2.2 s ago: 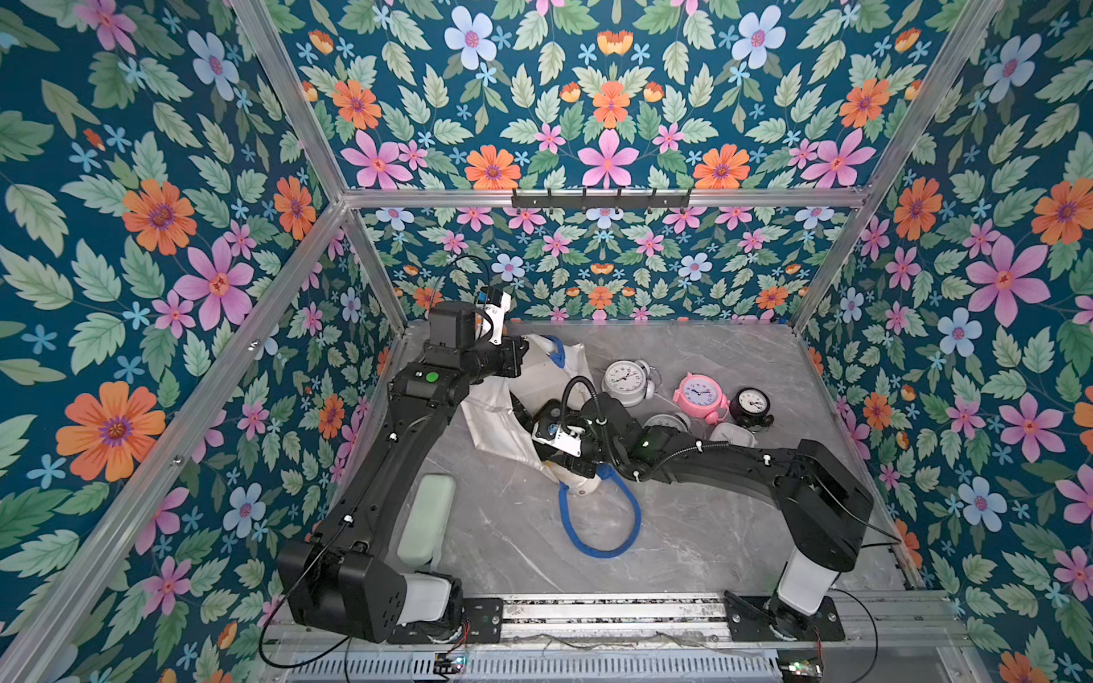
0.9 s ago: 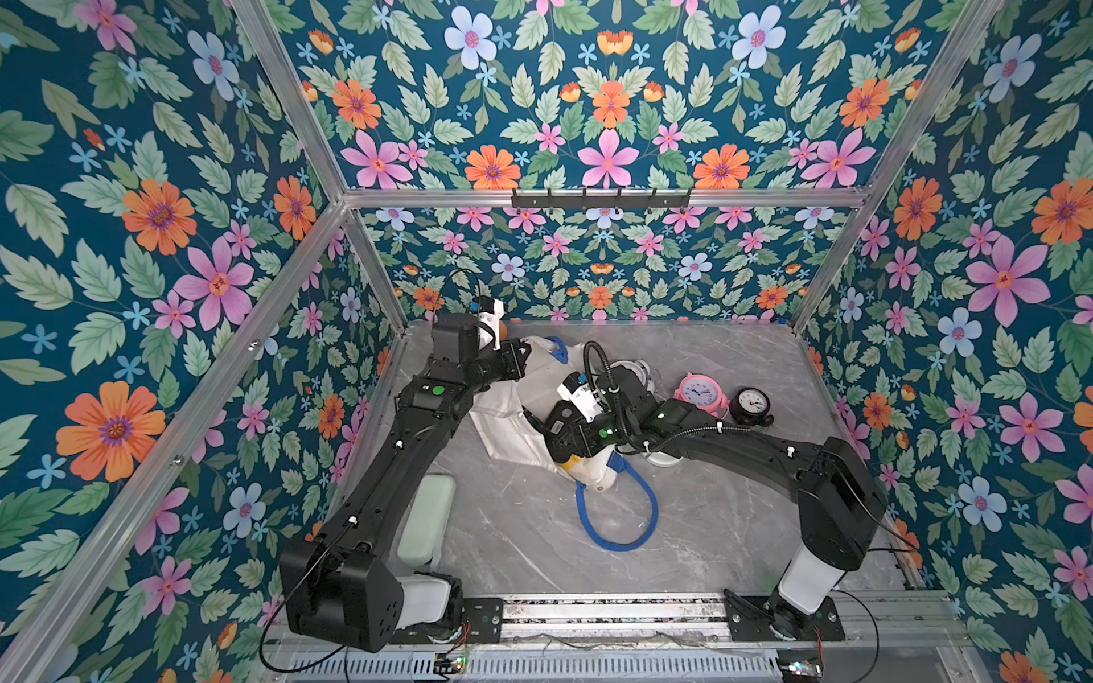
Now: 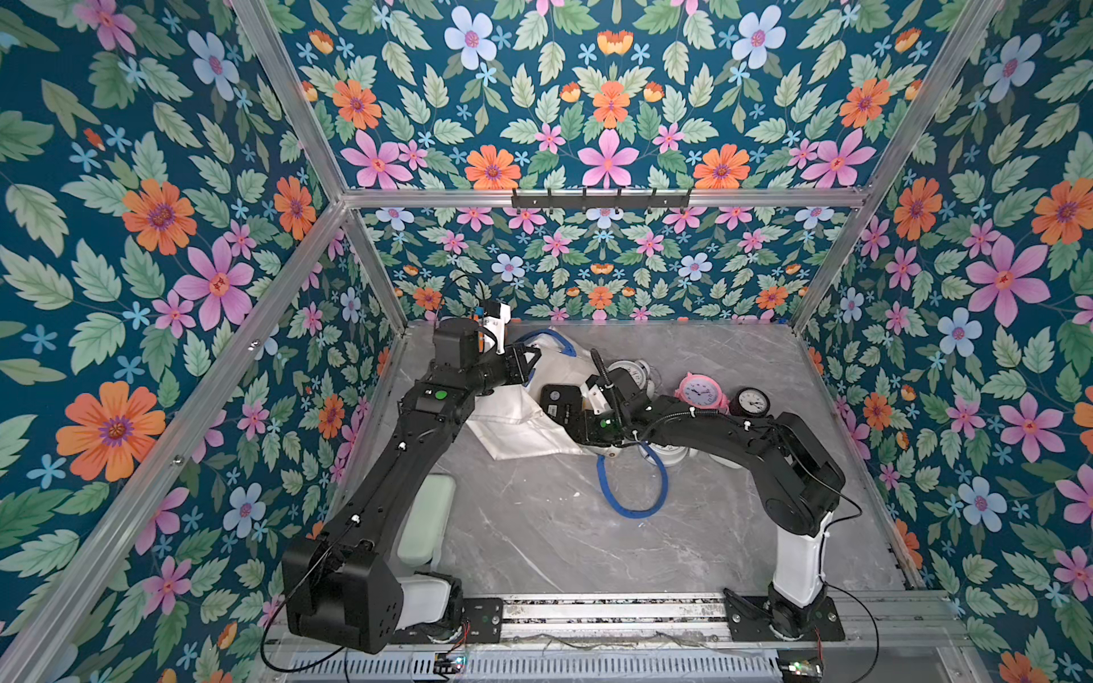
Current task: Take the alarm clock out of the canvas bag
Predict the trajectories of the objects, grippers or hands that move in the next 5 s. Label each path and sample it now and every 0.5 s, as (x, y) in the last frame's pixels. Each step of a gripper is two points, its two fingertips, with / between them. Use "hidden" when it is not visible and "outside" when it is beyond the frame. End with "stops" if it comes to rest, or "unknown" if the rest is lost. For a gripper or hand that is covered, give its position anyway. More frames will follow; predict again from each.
white canvas bag with blue handles: (550, 406) (552, 405) (552, 405) (553, 405) (553, 406) (548, 418) (548, 420) (552, 420) (555, 421) (557, 427) (563, 436)
yellow rectangular alarm clock: (562, 408) (564, 409) (564, 409) (564, 410) (567, 417) (574, 435) (576, 434) (574, 437) (573, 443) (572, 447) (581, 448)
robot's left gripper: (539, 351)/(539, 351) (544, 357)/(544, 357) (544, 359)/(544, 359) (544, 361)/(544, 361) (544, 360)/(544, 360) (547, 356)/(547, 356) (552, 356)/(552, 356) (550, 361)/(550, 361) (531, 372)/(541, 373) (527, 380)/(527, 380) (533, 373)/(533, 373)
robot's right gripper: (568, 436)/(577, 437) (572, 434)/(587, 437) (566, 431)/(578, 432) (579, 421)/(581, 421) (580, 415)/(587, 415) (615, 424)/(628, 420) (613, 454)/(628, 449) (610, 435)/(612, 434) (608, 421)/(609, 421) (607, 429)/(609, 429) (627, 431)/(637, 422)

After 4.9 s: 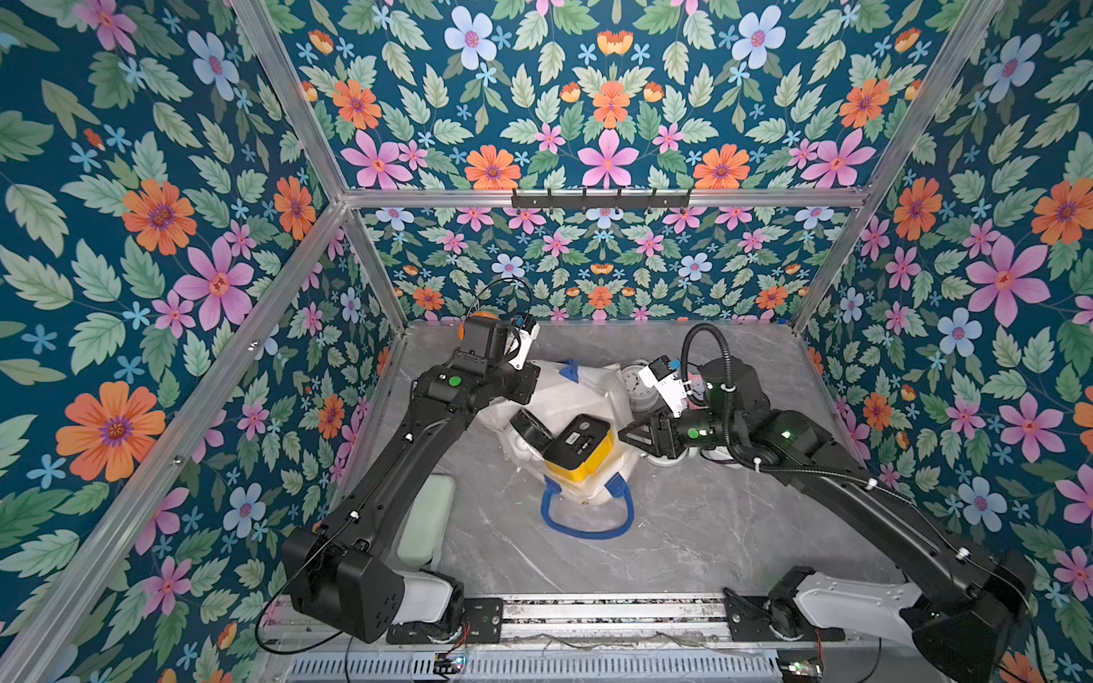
yellow rectangular alarm clock: (581, 447) (581, 450) (581, 452) (585, 446) (590, 439) (591, 433) stops
large black twin-bell alarm clock: (535, 432) (535, 433) (537, 436) (542, 437) (547, 437) (549, 435) (550, 433) (551, 431) (555, 429) (564, 432) (571, 437)
robot's left gripper: (530, 373)/(530, 373) (542, 375)/(542, 375) (550, 376)/(550, 376) (555, 379)/(555, 379) (558, 382)/(558, 382) (558, 383)/(558, 383) (559, 382)/(559, 382) (560, 384)/(560, 384) (560, 384)/(560, 384) (567, 377)/(567, 377) (569, 368)/(569, 368)
robot's right gripper: (618, 435)/(627, 429) (603, 469)/(609, 447) (567, 482)/(570, 460) (569, 490)/(571, 466) (574, 492)/(576, 462) (582, 480)/(583, 449) (578, 452)/(581, 427) (577, 441)/(582, 416) (569, 426)/(578, 403) (575, 420)/(586, 399) (580, 423)/(589, 402)

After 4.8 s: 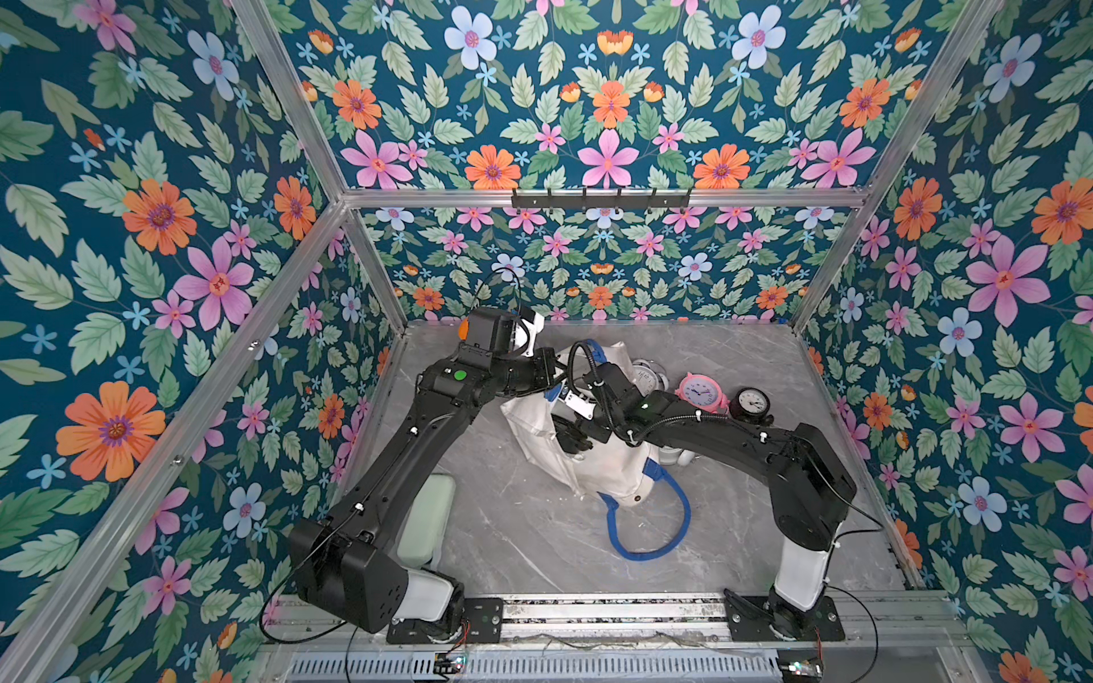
white canvas bag with blue handles: (579, 429) (579, 430) (579, 430) (578, 430) (575, 426) (570, 422) (570, 427) (577, 425) (578, 419) (567, 414) (554, 410)
yellow rectangular alarm clock: (593, 423) (593, 428) (593, 430) (592, 429) (588, 422) (583, 413) (583, 413) (588, 409) (592, 397) (627, 393) (662, 402)
robot's left gripper: (570, 372)/(570, 372) (563, 372)/(563, 372) (560, 373)/(560, 373) (562, 373)/(562, 373) (564, 370)/(564, 370) (565, 368)/(565, 368) (564, 368)/(564, 368) (560, 371)/(560, 371) (551, 364)/(551, 364) (537, 360)/(537, 360) (512, 362)/(512, 362)
robot's right gripper: (579, 421)/(589, 400) (582, 431)/(591, 409) (595, 454)/(598, 425) (605, 456)/(604, 424) (600, 435)/(599, 406) (590, 421)/(589, 396) (586, 417)/(584, 403) (591, 425)/(590, 407) (596, 414)/(598, 396) (613, 398)/(621, 379) (674, 385)/(686, 377)

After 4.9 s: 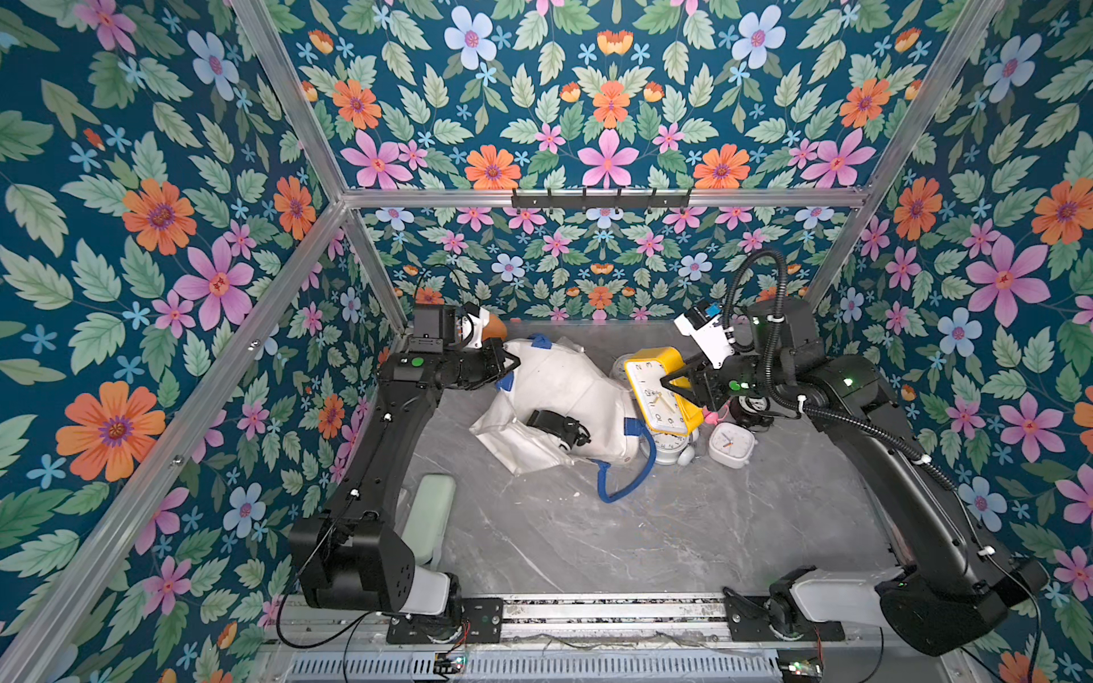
white canvas bag with blue handles: (557, 410) (540, 412) (524, 414) (521, 415) (521, 415) (523, 417) (527, 417) (531, 415) (536, 413) stops
yellow rectangular alarm clock: (661, 391) (666, 445) (670, 500) stops
large black twin-bell alarm clock: (558, 427) (541, 428) (523, 430) (519, 430) (519, 430) (520, 431) (525, 432) (531, 429) (536, 425) (544, 424) (545, 423)
robot's right gripper: (662, 380)/(673, 369) (690, 435)/(700, 437) (679, 483)/(688, 491) (678, 491)/(687, 499) (675, 487)/(684, 495) (673, 485)/(684, 495) (675, 477)/(691, 492) (689, 447)/(709, 462) (665, 415)/(681, 406) (586, 447)/(601, 416) (548, 442)/(567, 419)

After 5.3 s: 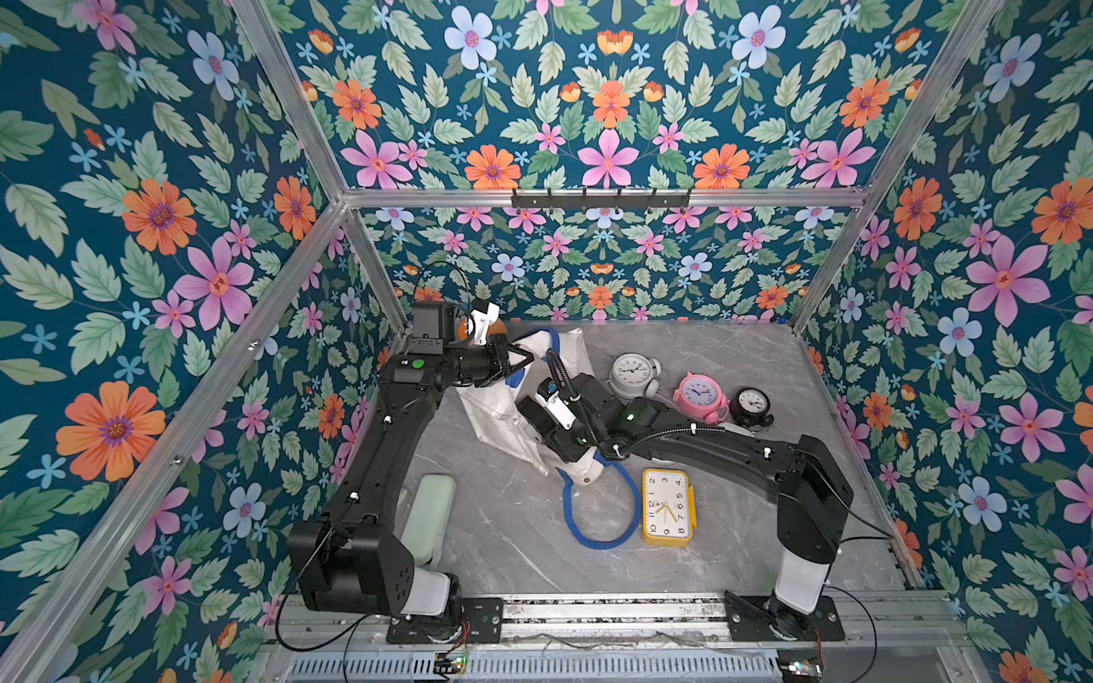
large black twin-bell alarm clock: (541, 420) (552, 425) (549, 419) (554, 418) (560, 415) (561, 416) (560, 415) (560, 412) (562, 410) (567, 398) (601, 415)
robot's right gripper: (549, 442)/(568, 423) (563, 445)/(576, 431) (550, 454)/(559, 440) (561, 436)/(574, 423) (572, 435)/(587, 419) (579, 435)/(599, 417) (582, 439)/(594, 425) (577, 428)/(585, 419) (581, 422)/(582, 421) (594, 410)/(595, 409) (635, 427)/(636, 425)

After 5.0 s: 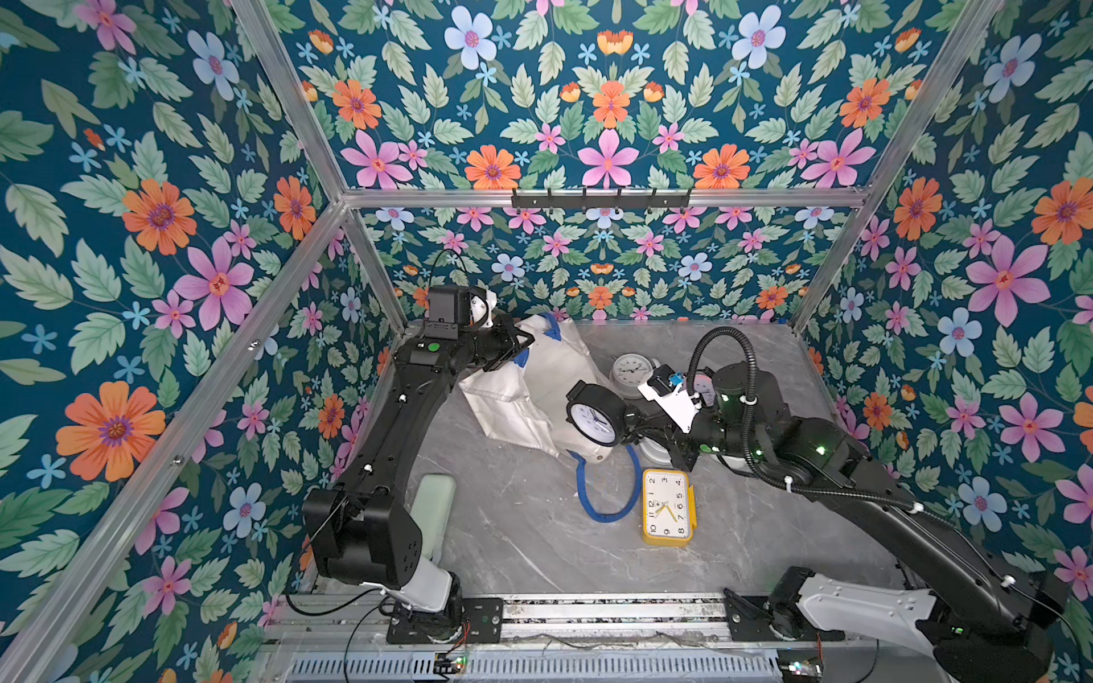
large black twin-bell alarm clock: (601, 415) (678, 429) (721, 471) (729, 488) (726, 485) (725, 476) stops
robot's left gripper: (532, 338)/(532, 338) (531, 345)/(531, 345) (532, 347)/(532, 347) (532, 350)/(532, 350) (531, 351)/(531, 351) (531, 351)/(531, 351) (531, 348)/(531, 348) (531, 347)/(531, 347) (535, 345)/(535, 345) (547, 346)/(547, 346) (556, 349)/(556, 349)
robot's right gripper: (635, 427)/(636, 425) (706, 443)/(708, 442) (738, 483)/(739, 485) (743, 499)/(744, 501) (738, 505)/(739, 507) (739, 501)/(740, 502) (739, 500)/(742, 507) (745, 492)/(751, 508) (760, 452)/(768, 468) (675, 414)/(685, 414) (577, 435)/(587, 425)

